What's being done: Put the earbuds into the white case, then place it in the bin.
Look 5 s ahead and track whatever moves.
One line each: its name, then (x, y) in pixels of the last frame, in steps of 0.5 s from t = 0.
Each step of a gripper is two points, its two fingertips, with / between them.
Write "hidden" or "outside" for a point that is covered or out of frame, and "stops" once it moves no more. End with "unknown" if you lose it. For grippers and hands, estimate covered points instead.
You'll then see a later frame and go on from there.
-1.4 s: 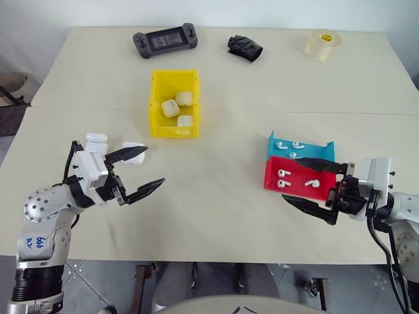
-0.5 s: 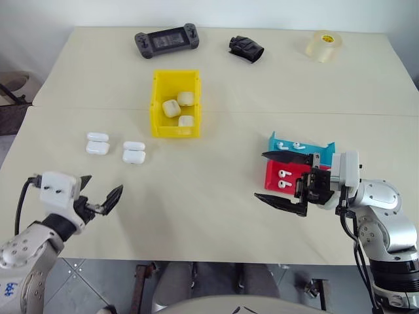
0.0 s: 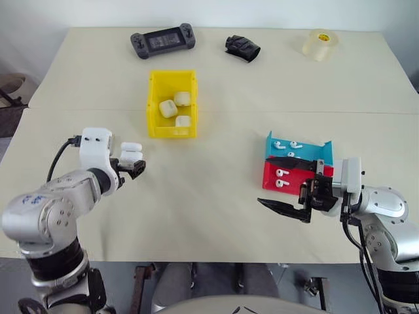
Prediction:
white earbud charging case: (132, 153) (132, 153) (132, 153) (132, 154) (157, 172) (228, 185) (244, 186) (244, 185) (247, 183) (247, 180) (248, 178)
left gripper: (113, 159)/(145, 162) (115, 158)/(146, 161) (118, 157)/(147, 160) (119, 157)/(146, 160) (152, 169)/(167, 185) (225, 170)/(234, 205) (243, 169)/(249, 208) (244, 167)/(248, 206) (246, 165)/(251, 204) (245, 163)/(253, 202) (246, 161)/(253, 200)
right gripper: (265, 160)/(257, 199) (264, 159)/(255, 198) (263, 158)/(253, 196) (262, 157)/(251, 195) (273, 155)/(261, 193) (341, 169)/(321, 205) (336, 175)/(320, 210) (310, 179)/(300, 212) (294, 176)/(284, 205) (289, 176)/(280, 199) (286, 179)/(278, 197)

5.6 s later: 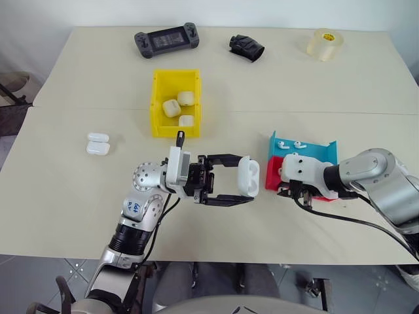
white earbud charging case: (248, 177) (239, 177) (246, 168) (253, 152) (254, 150) (255, 149) (251, 149) (247, 156) (247, 167) (244, 184) (246, 195)
white earbud: (285, 188) (288, 169) (287, 133) (261, 135) (265, 138) (266, 140) (262, 141) (255, 148) (252, 160) (249, 176) (251, 187)
left gripper: (247, 159)/(254, 198) (237, 160)/(245, 198) (241, 154)/(253, 190) (247, 143)/(261, 176) (248, 142)/(262, 173) (249, 142)/(263, 173) (245, 141)/(259, 172) (241, 148)/(254, 179) (242, 155)/(253, 191) (241, 167)/(248, 207) (244, 177)/(249, 218)
right gripper: (284, 184)/(277, 194) (288, 162)/(283, 173) (287, 126)/(279, 135) (261, 126)/(253, 136) (266, 131)/(258, 140) (268, 133)/(260, 144) (264, 133)/(256, 144) (257, 140)/(250, 152) (275, 149)/(265, 171) (326, 143)/(308, 175) (329, 134)/(313, 162)

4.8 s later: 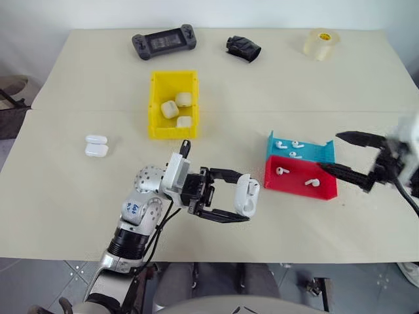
white earbud charging case: (247, 196) (245, 194) (242, 193) (242, 192) (242, 191) (243, 186) (245, 167) (250, 157) (255, 154) (258, 152) (258, 150)
white earbud: (252, 188) (249, 186) (247, 184) (247, 183) (247, 182) (247, 178) (250, 159) (255, 150) (260, 147) (263, 145) (263, 142)
white earbud: (297, 145) (298, 145) (299, 145) (298, 143) (296, 142) (295, 141) (293, 141) (289, 140) (277, 148) (268, 152) (267, 152)
left gripper: (245, 178)/(250, 219) (243, 177)/(248, 217) (240, 175)/(247, 215) (240, 174)/(247, 213) (240, 173)/(247, 212) (240, 169)/(248, 208) (241, 153)/(251, 188) (245, 145)/(256, 178) (250, 142)/(261, 175) (253, 140)/(264, 173) (254, 139)/(265, 171)
right gripper: (336, 135)/(318, 164) (319, 133)/(305, 158) (301, 132)/(293, 151) (299, 134)/(294, 148) (297, 135)/(293, 147) (295, 137)/(292, 144) (295, 136)/(290, 141) (293, 134)/(288, 137) (281, 144)/(276, 147) (271, 150)/(265, 153) (270, 150)/(264, 152)

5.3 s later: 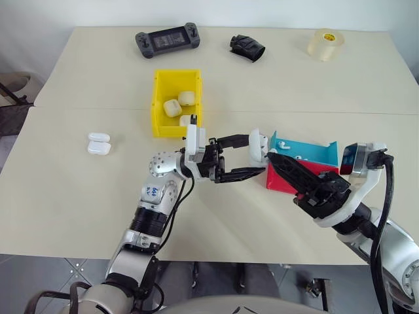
white earbud charging case: (259, 148) (256, 145) (255, 146) (234, 172) (235, 178) (237, 183) stops
white earbud: (263, 141) (261, 137) (260, 138) (239, 165) (240, 171) (242, 175) stops
white earbud: (270, 154) (264, 156) (302, 213) (306, 205) (304, 205) (304, 205) (304, 205) (304, 205) (302, 203) stops
left gripper: (254, 138)/(266, 169) (251, 135)/(264, 166) (251, 135)/(263, 167) (230, 159)/(240, 193) (231, 164)/(242, 200) (232, 169)/(244, 205) stops
right gripper: (272, 152)/(267, 154) (270, 152)/(265, 154) (270, 152)/(266, 154) (328, 176)/(311, 199) (357, 154)/(337, 181) (304, 124)/(292, 150) (291, 122)/(282, 146) (289, 125)/(284, 149) (292, 128)/(287, 152) (286, 131)/(283, 149) (285, 134)/(283, 145)

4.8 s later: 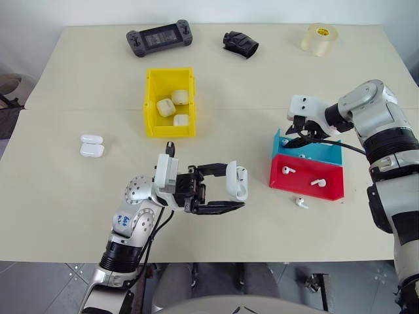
white earbud charging case: (237, 182) (236, 182) (234, 167) (235, 153) (238, 143) (240, 144) (241, 145) (242, 145) (237, 141) (229, 162) (234, 178)
white earbud: (242, 174) (241, 174) (238, 159) (240, 146) (243, 135) (245, 136) (246, 137) (247, 137) (242, 132) hidden hidden
white earbud: (287, 143) (285, 140) (285, 127) (272, 130) (257, 134) (253, 139) (250, 144) (249, 147) (244, 147) hidden hidden
left gripper: (232, 167)/(245, 204) (232, 167)/(244, 204) (228, 155)/(242, 189) (229, 143)/(245, 175) (232, 134)/(247, 164) (234, 136)/(249, 165) (236, 137)/(250, 166) (237, 138)/(251, 166) (231, 133)/(247, 162) (229, 152)/(234, 179) (235, 164)/(234, 191)
right gripper: (285, 133)/(283, 147) (284, 135)/(283, 143) (287, 122)/(282, 132) (274, 125)/(267, 133) (260, 131)/(251, 137) (256, 135)/(248, 143) (252, 140)/(245, 149) (252, 143)/(245, 154) (256, 147)/(247, 167) (267, 155)/(262, 168) (250, 165)/(248, 170)

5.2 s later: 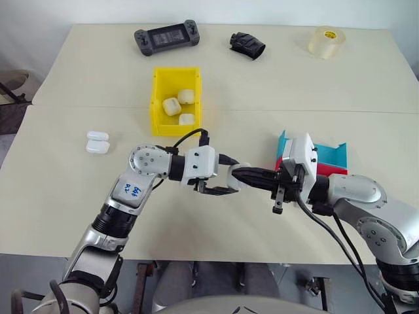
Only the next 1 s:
white earbud charging case: (238, 177) (207, 135) (171, 90)
left gripper: (238, 163)/(238, 190) (203, 126)/(213, 147) (161, 86)/(183, 100)
right gripper: (234, 169)/(232, 173) (262, 160)/(252, 175) (291, 143)/(270, 173)

